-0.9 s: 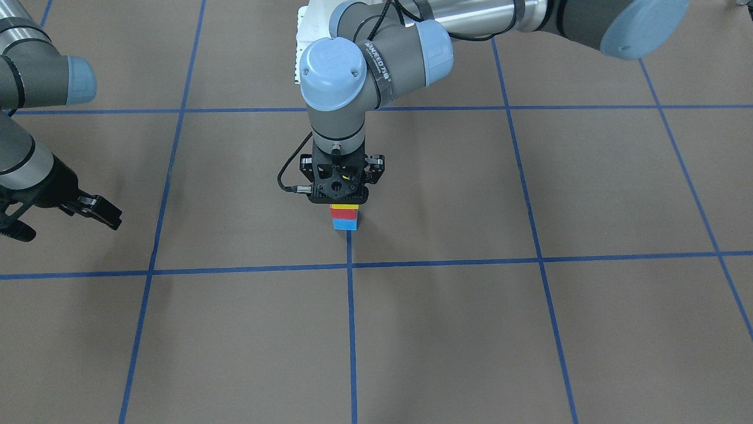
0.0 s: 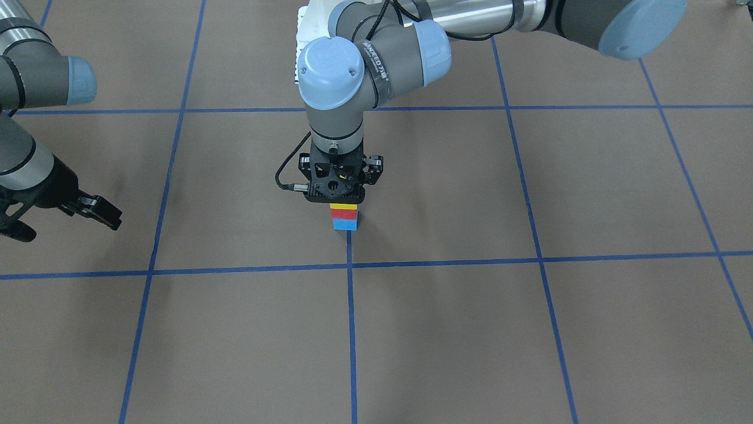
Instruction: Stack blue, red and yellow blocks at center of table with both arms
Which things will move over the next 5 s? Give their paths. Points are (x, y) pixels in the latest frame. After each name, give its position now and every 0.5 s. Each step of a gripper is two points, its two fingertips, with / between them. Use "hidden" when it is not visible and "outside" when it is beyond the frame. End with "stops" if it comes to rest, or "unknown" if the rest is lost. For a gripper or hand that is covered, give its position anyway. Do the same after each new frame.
robot's left gripper: (357, 192)/(330, 191) (356, 193)/(329, 191) (356, 193)/(330, 192) (356, 193)/(330, 191) (356, 192)/(330, 191) (358, 192)/(328, 190) (364, 189)/(319, 186) (392, 167)/(344, 162) (541, 153)/(492, 144) (709, 151)/(658, 141) outside/(735, 149)
robot's right gripper: (117, 225)/(76, 213) (117, 225)/(76, 213) (118, 225)/(77, 212) (120, 225)/(79, 212) (120, 225)/(80, 212) (121, 225)/(80, 213) (122, 225)/(81, 213) (121, 225)/(80, 212) (96, 227)/(55, 213) (28, 219)/outside outside

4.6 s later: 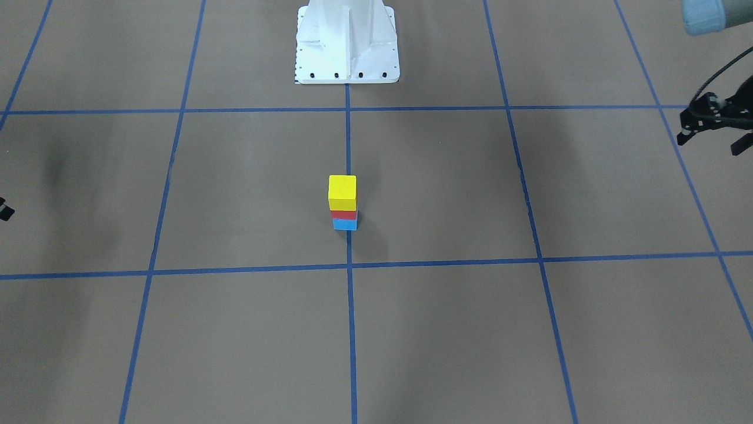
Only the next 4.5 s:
robot's left gripper: (730, 151)/(679, 142) outside/(747, 151) outside stops
robot's right gripper: (10, 215)/outside outside outside outside outside outside outside outside outside outside

